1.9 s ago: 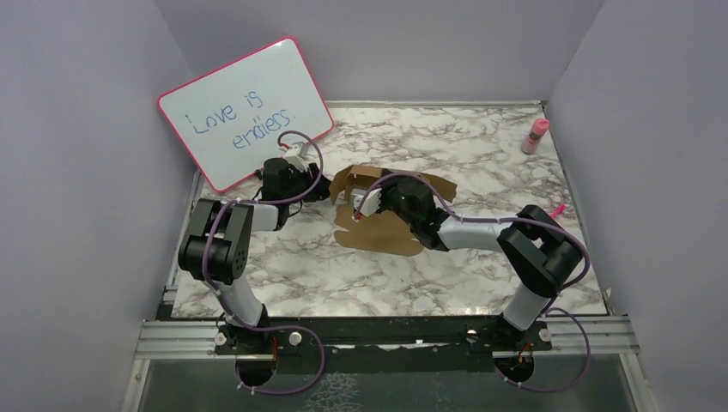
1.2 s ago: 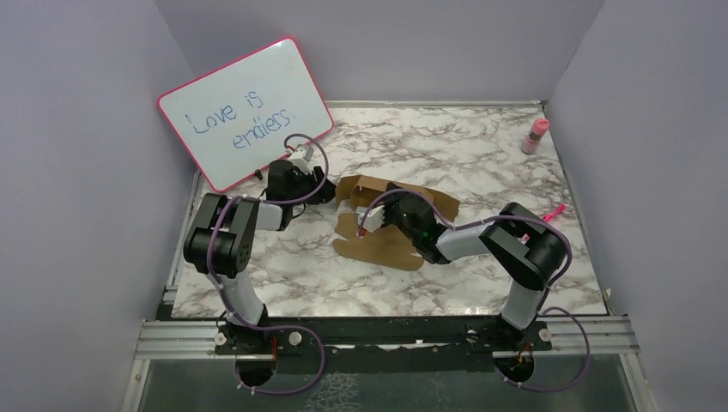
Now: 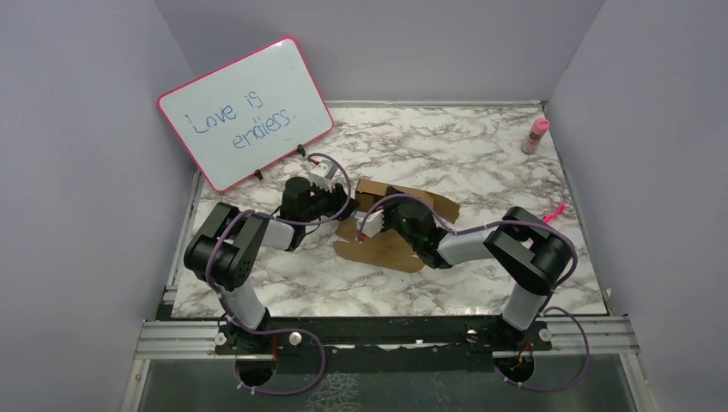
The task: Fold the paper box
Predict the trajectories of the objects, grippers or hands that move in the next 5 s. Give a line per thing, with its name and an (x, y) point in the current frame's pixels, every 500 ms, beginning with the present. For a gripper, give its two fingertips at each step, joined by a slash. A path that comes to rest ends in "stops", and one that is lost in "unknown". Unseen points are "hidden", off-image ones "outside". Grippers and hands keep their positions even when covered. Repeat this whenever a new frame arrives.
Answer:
brown cardboard box: (391, 223) (388, 226) (386, 226) (386, 226) (386, 228) (386, 229) (383, 230) (380, 231) (380, 231) (377, 233) (372, 228)
robot's left gripper: (349, 197)/(359, 202) (350, 198)/(360, 202) (349, 196)/(359, 200) (348, 196)/(358, 200) (353, 194)/(360, 196) (350, 198)/(356, 198) (346, 199)/(351, 198) (340, 199)/(345, 198) (340, 201)/(345, 199) (335, 204)/(339, 203) (335, 206)/(335, 206)
robot's right gripper: (387, 188)/(387, 188) (385, 193)/(385, 193) (383, 193)/(383, 192) (382, 194)/(381, 194) (382, 196)/(382, 196) (380, 197)/(380, 196) (375, 199)/(375, 199) (371, 200)/(371, 200) (370, 200)/(370, 200) (370, 215)/(370, 202) (369, 205)/(382, 179)

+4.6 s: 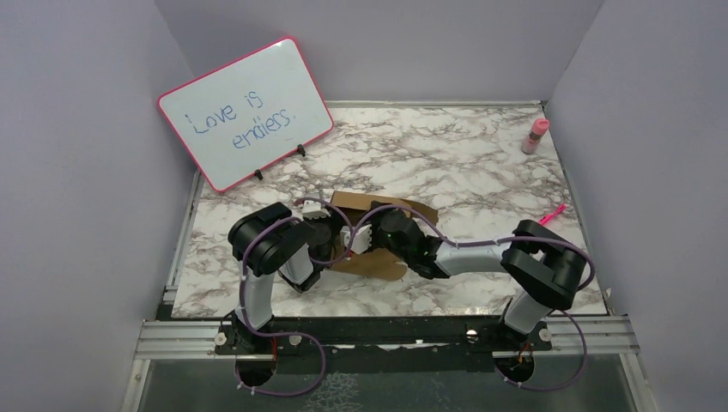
brown cardboard box: (377, 233) (371, 228) (367, 233) (363, 242) (361, 242) (359, 242) (358, 242) (356, 242) (361, 239) (369, 235) (369, 234)
robot's left gripper: (334, 204)/(338, 204) (335, 206)/(335, 206) (337, 200)/(340, 200) (324, 211)/(341, 212) (304, 216)/(329, 213) (310, 197)/(334, 190) (324, 201)/(344, 196) (331, 202)/(342, 198) (332, 207)/(338, 205) (324, 214)/(334, 210) (313, 203)/(331, 196)
robot's right gripper: (372, 218)/(373, 201) (367, 199)/(382, 172) (371, 182)/(393, 160) (370, 186)/(394, 165) (384, 198)/(411, 181) (395, 217)/(422, 212) (388, 227)/(409, 224) (382, 231)/(399, 230) (383, 219)/(397, 218) (386, 207)/(406, 205) (407, 213)/(425, 212)

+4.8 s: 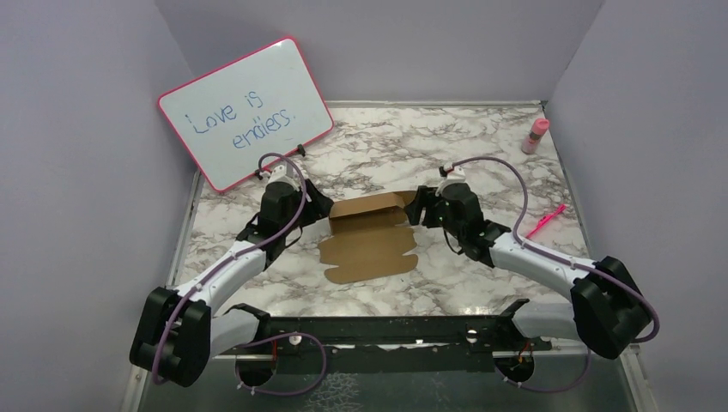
brown cardboard box: (369, 234) (369, 234) (368, 234) (367, 235) (367, 235) (368, 235) (369, 236) (358, 219) (354, 205) (355, 199) (350, 198)
robot's left gripper: (314, 207)/(331, 201) (316, 207)/(334, 201) (321, 207)/(339, 201) (325, 209)/(342, 203) (317, 201)/(337, 196) (339, 204)/(363, 205) (364, 223)/(388, 231) (370, 227)/(392, 236) (364, 227)/(386, 236) (360, 207)/(384, 219) (363, 207)/(384, 219)
robot's right gripper: (406, 207)/(426, 206) (402, 216)/(416, 216) (394, 216)/(399, 215) (384, 218)/(389, 216) (395, 215)/(408, 209) (420, 200)/(439, 196) (413, 202)/(427, 197) (415, 203)/(417, 202) (417, 212)/(418, 211) (414, 214)/(415, 213) (411, 216)/(412, 215)

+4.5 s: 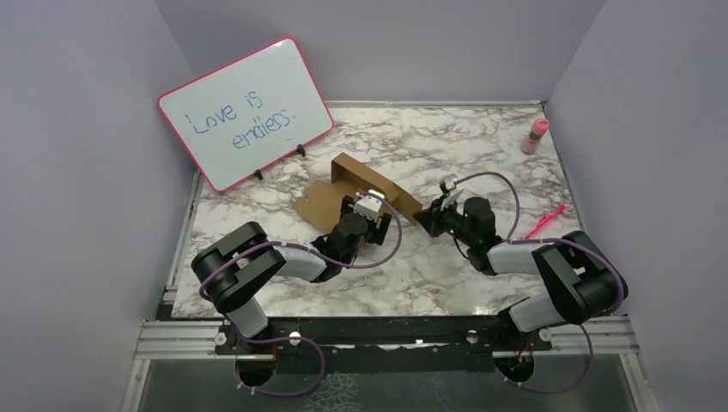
brown cardboard box: (355, 199) (350, 198) (345, 198) (341, 197) (339, 198) (337, 199) (335, 199) stops
robot's left gripper: (360, 208)/(384, 219) (363, 207)/(385, 219) (361, 202)/(376, 208) (359, 207)/(371, 211) (360, 206)/(370, 209) (361, 206)/(371, 209) (362, 206)/(372, 209) (359, 208)/(373, 213) (353, 209)/(370, 214) (344, 216)/(362, 220) (341, 220)/(351, 221)
robot's right gripper: (414, 214)/(415, 213) (411, 216)/(412, 215) (408, 218)/(409, 217) (407, 214)/(414, 208) (407, 190)/(416, 185) (386, 207)/(393, 199) (378, 209)/(386, 201) (376, 209)/(383, 201) (375, 210)/(382, 202) (378, 221)/(385, 213) (368, 221)/(375, 212)

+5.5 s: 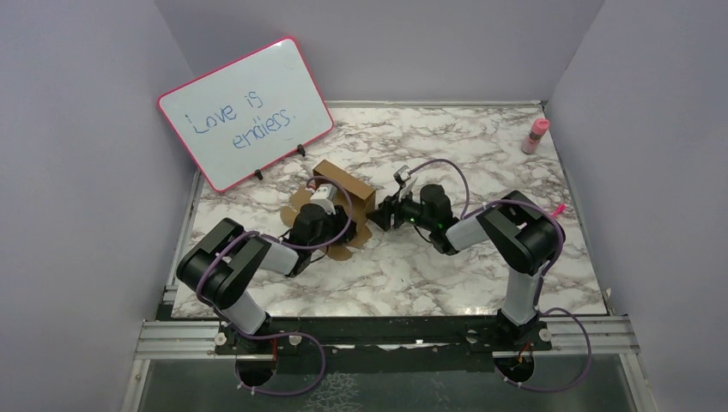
brown cardboard box: (332, 209) (322, 220) (322, 223) (326, 224) (330, 225) (334, 228) (341, 233) (342, 238) stops
robot's left gripper: (352, 225)/(359, 226) (350, 228)/(359, 228) (323, 220)/(330, 219) (314, 234)/(320, 233) (325, 235)/(331, 234) (336, 238)/(341, 237) (349, 242)/(355, 242) (353, 244)/(359, 244) (353, 244)/(360, 245) (352, 234)/(369, 236) (314, 186)/(340, 184)
robot's right gripper: (367, 214)/(377, 205) (367, 214)/(377, 204) (365, 218)/(374, 208) (363, 222)/(372, 210) (358, 219)/(368, 206) (356, 220)/(368, 206) (355, 211)/(367, 200) (347, 208)/(352, 200) (346, 211)/(349, 206) stops

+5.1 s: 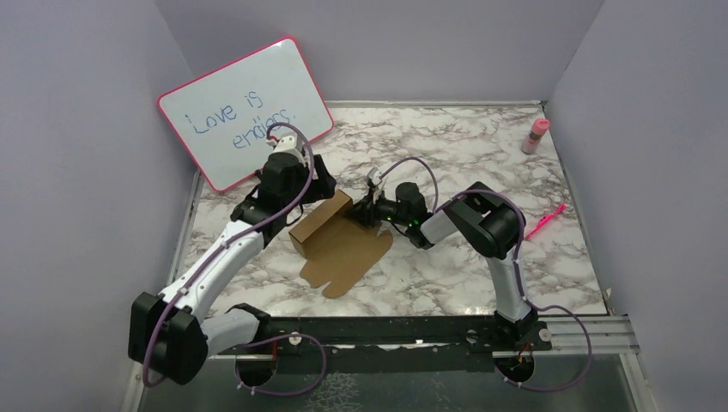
brown cardboard box: (340, 241) (340, 244) (342, 250) (353, 250) (360, 249) (365, 247) (366, 245) (368, 246) stops
robot's left gripper: (310, 185)/(335, 181) (322, 195)/(341, 190) (335, 205)/(349, 201) (341, 208)/(352, 205) (348, 209)/(359, 207) (350, 207)/(360, 205) (351, 206)/(362, 204) (352, 208)/(364, 206) (340, 196)/(358, 195) (344, 199)/(367, 205) (353, 212)/(370, 221)
robot's right gripper: (345, 214)/(348, 209) (346, 216)/(349, 211) (349, 221)/(353, 215) (351, 218)/(354, 213) (356, 214)/(359, 210) (360, 210)/(363, 208) (364, 207)/(368, 206) (362, 208)/(368, 205) (366, 206)/(386, 199) (399, 202)/(429, 200) (409, 200)/(440, 200)

